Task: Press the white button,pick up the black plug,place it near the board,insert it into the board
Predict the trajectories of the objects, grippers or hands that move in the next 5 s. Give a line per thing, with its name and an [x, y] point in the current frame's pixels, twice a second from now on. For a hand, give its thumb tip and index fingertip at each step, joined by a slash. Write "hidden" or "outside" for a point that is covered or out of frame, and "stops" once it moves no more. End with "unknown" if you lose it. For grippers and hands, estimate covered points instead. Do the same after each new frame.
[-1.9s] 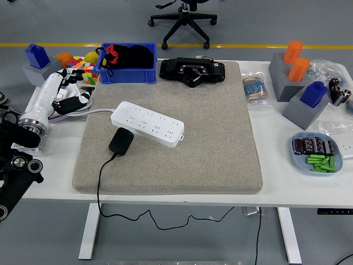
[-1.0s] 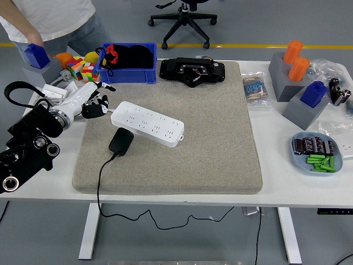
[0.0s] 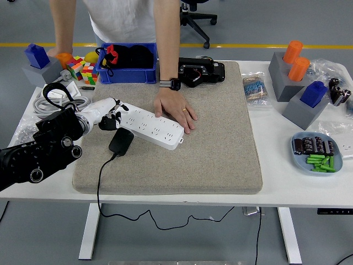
white and black robot hand: [119, 113]/[128, 110] [118, 114]/[127, 111] [116, 116]/[125, 112] [117, 112]/[126, 108] [113, 100]/[120, 93] [117, 122]/[109, 101] [118, 136]/[100, 109] [124, 145]/[103, 115] [132, 149]/[109, 121] [135, 147]/[112, 123] [131, 149]/[111, 128]
human hand on the right: [158, 116]/[188, 132] [158, 116]/[188, 133] [158, 116]/[188, 133] [158, 115]/[187, 131] [151, 111]/[183, 126] [147, 110]/[183, 126] stops

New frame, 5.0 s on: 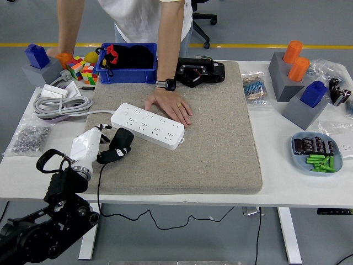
black plug: [121, 142] [121, 142] [124, 142] [123, 141] [124, 135] [125, 126] [127, 119] [129, 120] [126, 120] stops
white and black robot hand: [131, 149]/[111, 128] [130, 152]/[116, 128] [132, 150]/[119, 128] [132, 149]/[120, 131] [132, 143]/[119, 126] [133, 133]/[120, 117] [135, 127]/[122, 112] [136, 128]/[124, 112] [134, 128]/[122, 113] stops

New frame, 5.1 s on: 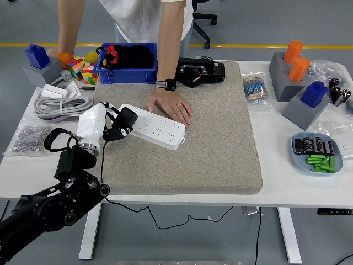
white and black robot hand: [132, 129]/[120, 113] [131, 130]/[119, 114] [130, 131]/[118, 116] [132, 132]/[119, 117] [133, 134]/[120, 115] [133, 135]/[120, 115] [133, 135]/[120, 116] [134, 133]/[121, 114] [133, 134]/[121, 113] [134, 132]/[120, 107] [145, 112]/[117, 94]
human hand on the left: [71, 56]/[47, 55] [71, 56]/[47, 55] [71, 56]/[47, 55] [71, 56]/[47, 55] [71, 56]/[47, 55] [71, 56]/[47, 55] [71, 56]/[47, 55] [84, 50]/[76, 51] [118, 108]/[107, 113] [114, 103]/[105, 110] [103, 83]/[97, 94]
human hand on the right: [151, 111]/[183, 126] [150, 111]/[183, 126] [149, 111]/[183, 126] [149, 111]/[183, 126] [149, 111]/[183, 126] [149, 111]/[183, 126] [154, 114]/[184, 127] [153, 129]/[186, 135] [153, 129]/[186, 136] [153, 129]/[186, 137] [162, 123]/[188, 132]

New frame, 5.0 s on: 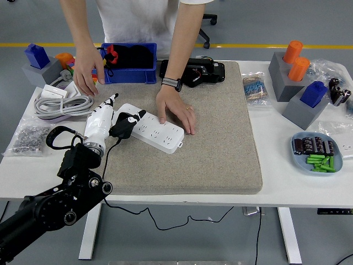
black plug: [124, 125] [125, 125] [125, 125] [126, 124] [130, 120] [129, 120] [125, 121] stops
white and black robot hand: [145, 112]/[117, 94] [149, 115]/[126, 83] [137, 140]/[112, 114] [138, 141]/[117, 114] [144, 138]/[125, 112] [143, 137]/[121, 114] [140, 130]/[119, 105] [135, 100]/[117, 74] [94, 78]/[70, 58] [64, 60]/[35, 44] [53, 57]/[25, 41]
human hand on the left: [103, 83]/[97, 94] [60, 29]/[63, 35] [83, 57]/[61, 56] [84, 58]/[60, 56] [85, 58]/[60, 56] [84, 58]/[59, 56] [76, 55]/[57, 55] [51, 41]/[60, 52] outside outside outside
human hand on the right: [162, 123]/[188, 132] [157, 116]/[188, 131] [156, 116]/[183, 129] [156, 116]/[184, 129] [157, 116]/[185, 130] [156, 116]/[184, 130] [154, 115]/[180, 128] [142, 100]/[159, 113] [76, 45]/[77, 56] [14, 43]/[8, 52] outside

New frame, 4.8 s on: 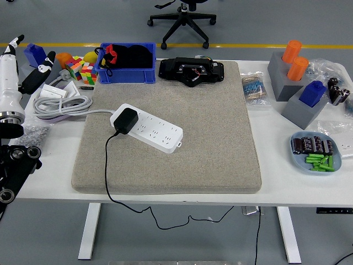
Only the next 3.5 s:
white and black robot hand: [53, 52]/[23, 36] [54, 63]/[27, 49] [56, 70]/[31, 58] [57, 71]/[33, 59] [55, 70]/[29, 56] [54, 70]/[27, 56] stops

